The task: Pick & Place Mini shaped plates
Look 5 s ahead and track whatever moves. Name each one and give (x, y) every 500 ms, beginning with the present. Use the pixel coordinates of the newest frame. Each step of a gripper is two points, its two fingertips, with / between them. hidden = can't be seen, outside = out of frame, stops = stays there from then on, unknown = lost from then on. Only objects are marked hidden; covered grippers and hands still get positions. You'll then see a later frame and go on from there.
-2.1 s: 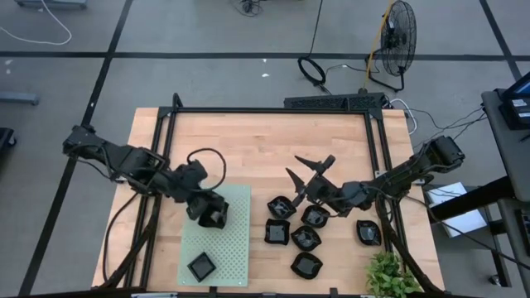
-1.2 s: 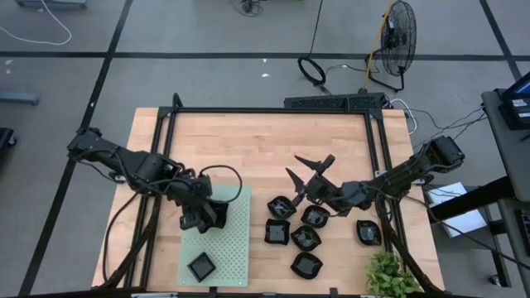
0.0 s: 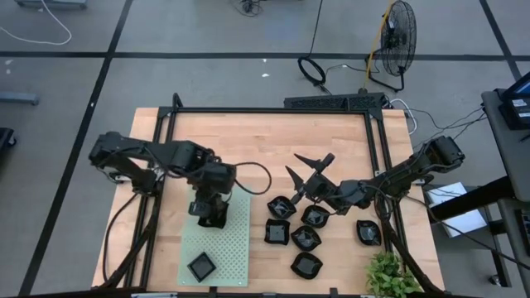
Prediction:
robot's left gripper: (210, 194)/(210, 194) (208, 196)/(208, 196) (209, 193)/(207, 199) (209, 199)/(206, 206) (216, 196)/(212, 203) (221, 180)/(220, 188) (222, 164)/(223, 172) stops
robot's right gripper: (286, 165)/(295, 155) (286, 165)/(295, 155) (286, 165)/(295, 155) (286, 165)/(295, 155) (286, 166)/(294, 156) (278, 187)/(282, 175) (281, 216)/(281, 205) (281, 229)/(282, 220) (288, 238)/(288, 230) (287, 236)/(288, 228) (287, 226)/(289, 218)

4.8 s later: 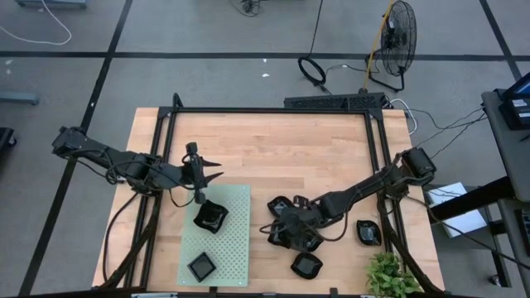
black wavy square plate: (281, 234) (281, 234) (281, 234) (282, 235) (284, 236) (284, 229) (276, 197) (267, 165) (266, 166) (265, 168) (258, 171)
robot's left gripper: (222, 164)/(223, 172) (222, 165)/(223, 172) (222, 165)/(223, 172) (222, 165)/(223, 172) (222, 165)/(223, 172) (222, 165)/(223, 172) (241, 176)/(242, 183) (253, 164)/(255, 171) (257, 164)/(259, 171) (257, 159)/(259, 165) (254, 159)/(254, 159)
robot's right gripper: (286, 232)/(287, 224) (289, 228)/(290, 220) (291, 230)/(292, 223) (291, 229)/(292, 224) (292, 225)/(292, 225) (288, 218)/(288, 218) (281, 175)/(281, 175) (281, 162)/(281, 162) (279, 162)/(279, 162) (277, 164)/(277, 164) (275, 173)/(277, 171)

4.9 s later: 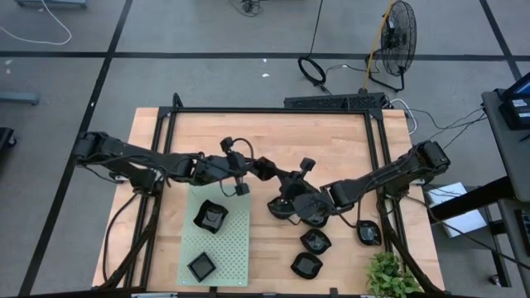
black wavy square plate: (263, 169) (234, 181) (205, 212) (208, 214) stops
black leaf-shaped plate: (369, 233) (369, 233) (369, 233) (369, 233) (369, 233) (369, 233) (369, 233) (369, 233) (363, 227) (343, 208) (312, 181)
robot's left gripper: (256, 160)/(257, 160) (235, 165)/(235, 165) (205, 198)/(205, 198) (206, 197)/(206, 198) (207, 197)/(207, 197) (205, 170)/(205, 170) (207, 162)/(207, 165) stops
robot's right gripper: (276, 170)/(276, 169) (273, 186)/(278, 177) (273, 185)/(278, 176) (273, 185)/(278, 176) (273, 189)/(277, 180) (313, 202)/(317, 194) (349, 225)/(356, 220) (353, 234)/(360, 231) (355, 232)/(356, 231) (334, 213)/(334, 213) (313, 186)/(313, 186)

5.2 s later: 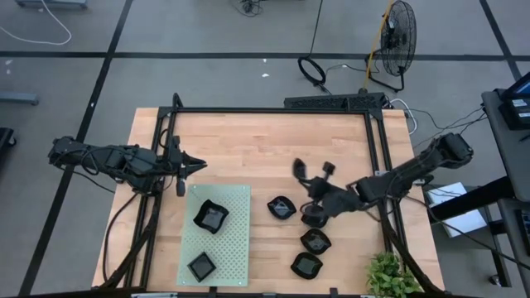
black leaf-shaped plate: (299, 170) (262, 196) (239, 208) (243, 217) (240, 217) stops
robot's right gripper: (298, 180)/(298, 180) (269, 206)/(269, 206) (248, 216)/(248, 216) (251, 222)/(251, 222) (247, 226)/(247, 226) (246, 224)/(246, 224) (247, 225)/(246, 223) (252, 215)/(251, 209) (273, 198)/(273, 191) (282, 198)/(282, 192) (282, 201)/(282, 195)

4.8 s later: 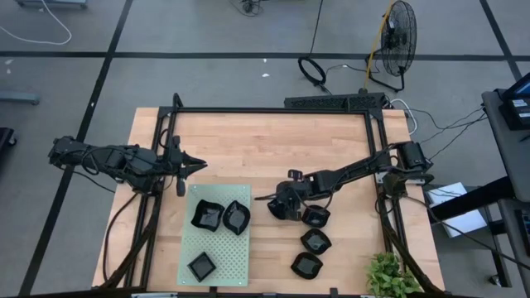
black leaf-shaped plate: (282, 208) (282, 208) (284, 206) (282, 204) (260, 188) (252, 176) (250, 166) (248, 156) (250, 147) (250, 146) (245, 155)
robot's left gripper: (207, 162)/(207, 165) (207, 162)/(207, 165) (207, 162)/(207, 165) (207, 162)/(207, 165) (207, 162)/(207, 165) (214, 153)/(215, 156) (222, 141)/(223, 144) (235, 153)/(236, 155) (235, 151)/(239, 159) (241, 144)/(246, 153) (241, 149)/(241, 149)
robot's right gripper: (282, 201)/(282, 195) (282, 201)/(282, 195) (285, 198)/(285, 198) (281, 196)/(281, 196) (262, 176)/(262, 176) (260, 142)/(260, 141) (257, 142)/(257, 142) (255, 147)/(255, 147) (260, 139)/(260, 139) (260, 141)/(260, 141) (257, 159)/(260, 155)

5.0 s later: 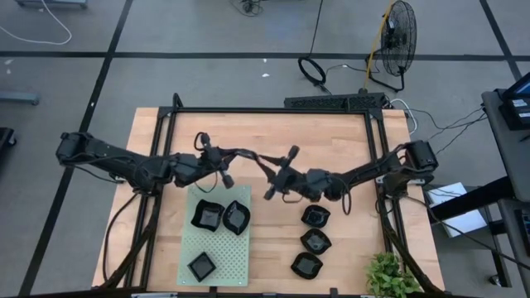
black leaf-shaped plate: (245, 155) (232, 195) (234, 215) (237, 218) stops
robot's left gripper: (241, 149)/(241, 149) (229, 187)/(229, 187) (226, 207)/(226, 208) (226, 207)/(226, 208) (229, 201)/(231, 208) (225, 192)/(225, 202) (216, 170)/(217, 179) (217, 177)/(217, 186) stops
robot's right gripper: (257, 159)/(260, 155) (273, 164)/(283, 155) (274, 164)/(283, 155) (274, 164)/(282, 155) (274, 164)/(282, 155) (274, 166)/(282, 158) (286, 201)/(289, 189) (314, 205)/(316, 195) (314, 209)/(316, 199) (311, 209)/(312, 203) (308, 205)/(308, 205)

